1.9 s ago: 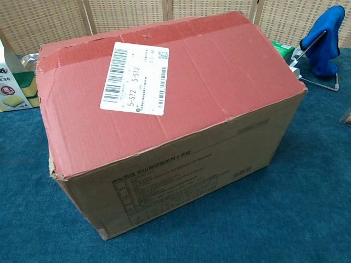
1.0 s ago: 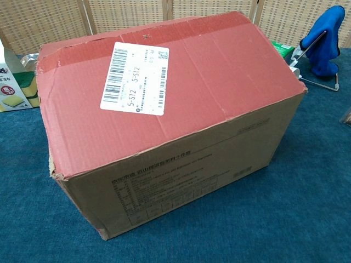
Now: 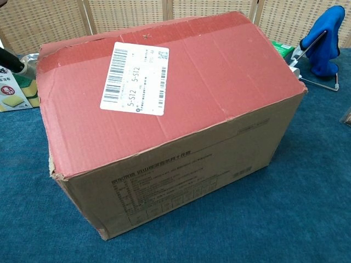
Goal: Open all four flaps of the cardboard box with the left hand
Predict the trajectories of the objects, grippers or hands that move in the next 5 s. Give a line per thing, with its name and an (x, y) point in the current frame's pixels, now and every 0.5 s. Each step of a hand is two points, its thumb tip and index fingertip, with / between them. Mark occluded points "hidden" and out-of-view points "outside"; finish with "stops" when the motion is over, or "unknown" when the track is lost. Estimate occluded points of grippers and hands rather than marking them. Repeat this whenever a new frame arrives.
red and brown cardboard box: (166, 115) (163, 110) (162, 109) (162, 109) (163, 110) stops
five-fingered robot hand: (48, 72)/(25, 25) (56, 37)/(55, 8) outside outside (55, 8)/(69, 0) (61, 5)/(76, 0) outside (58, 24)/(78, 2) (68, 47)/(85, 33) (67, 53)/(81, 38) (67, 64)/(83, 46)

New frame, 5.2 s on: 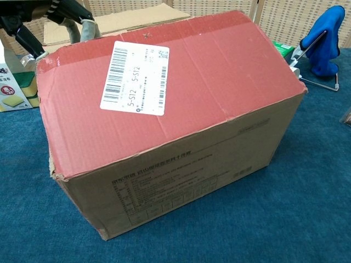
red and brown cardboard box: (164, 111) (163, 108) (162, 105) (167, 109) (172, 124) (182, 141) (183, 142) (183, 142) (183, 142) (183, 142) (184, 139)
five-fingered robot hand: (69, 70)/(85, 51) (56, 43)/(82, 28) outside outside (146, 88)/(187, 56) (153, 81)/(180, 47) (113, 78)/(160, 8) (128, 67)/(154, 0) (146, 63)/(164, 0) (161, 45)/(182, 0) outside

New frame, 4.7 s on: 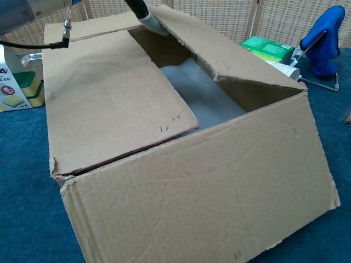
red and brown cardboard box: (183, 141) (185, 137) (188, 134) (190, 133) (190, 133) (189, 136) (186, 140) stops
five-fingered robot hand: (169, 33)/(189, 0) outside outside outside outside outside (157, 28)/(172, 12) (141, 48)/(147, 29) (165, 44)/(149, 30) (191, 36)/(158, 37) (191, 55)/(163, 50)

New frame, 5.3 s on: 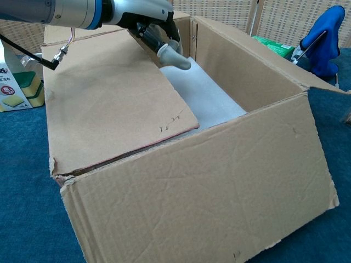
red and brown cardboard box: (186, 141) (186, 141) (183, 141) (182, 140) (181, 139) (180, 139) (179, 139) (175, 137) (173, 137) (173, 140) (173, 141)
five-fingered robot hand: (190, 67)/(171, 54) (178, 74)/(160, 63) (171, 66)/(154, 59) (163, 42)/(146, 40) (155, 16)/(131, 23) (140, 0)/(120, 12) outside outside outside (3, 26)/(1, 8) (9, 16)/(1, 3)

